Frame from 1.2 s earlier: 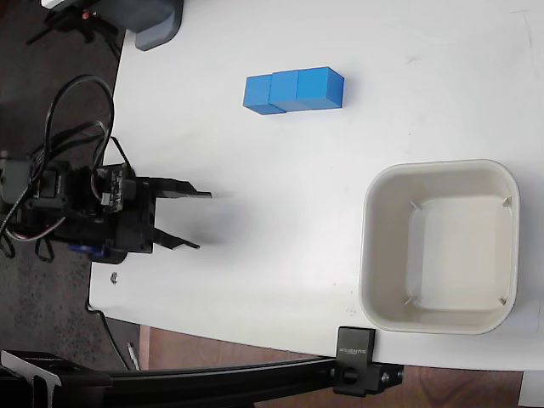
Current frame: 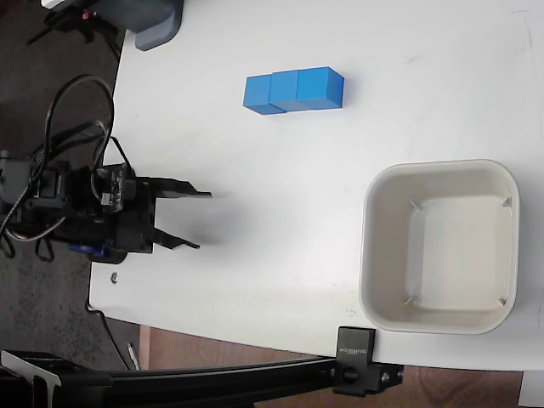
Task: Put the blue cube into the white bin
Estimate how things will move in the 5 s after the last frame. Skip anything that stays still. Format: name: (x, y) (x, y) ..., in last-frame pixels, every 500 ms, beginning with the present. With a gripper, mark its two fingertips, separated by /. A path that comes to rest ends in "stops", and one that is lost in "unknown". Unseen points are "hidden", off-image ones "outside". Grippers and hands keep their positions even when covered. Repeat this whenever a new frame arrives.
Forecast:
black robot gripper: (211, 195)/(199, 247) (211, 195)/(199, 247) (204, 193)/(191, 246) (185, 171)/(173, 228) (199, 124)/(190, 184) (234, 85)/(224, 140) (235, 61)/(223, 111) (252, 58)/(239, 106) (259, 62)/(246, 111) (264, 68)/(252, 117) (268, 67)/(257, 116)

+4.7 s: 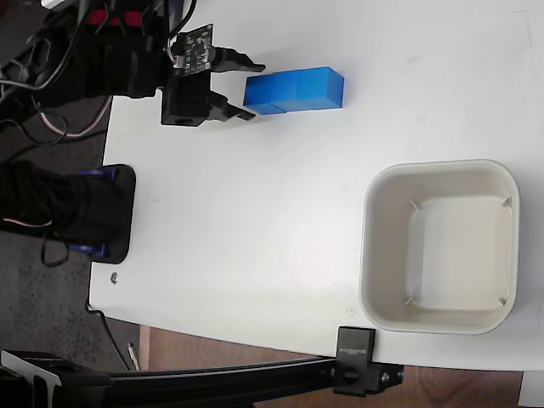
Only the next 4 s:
blue cube: (264, 94) (264, 94) (265, 96) (259, 96) (254, 107) (321, 164) (391, 212) (430, 228) (456, 235)
black robot gripper: (265, 67)/(254, 116) (270, 67)/(259, 116) (264, 78)/(270, 116) (259, 79)/(261, 116) (251, 86)/(257, 134) (319, 140)/(329, 194) (391, 186)/(399, 242) (410, 199)/(407, 266) (416, 204)/(401, 280)

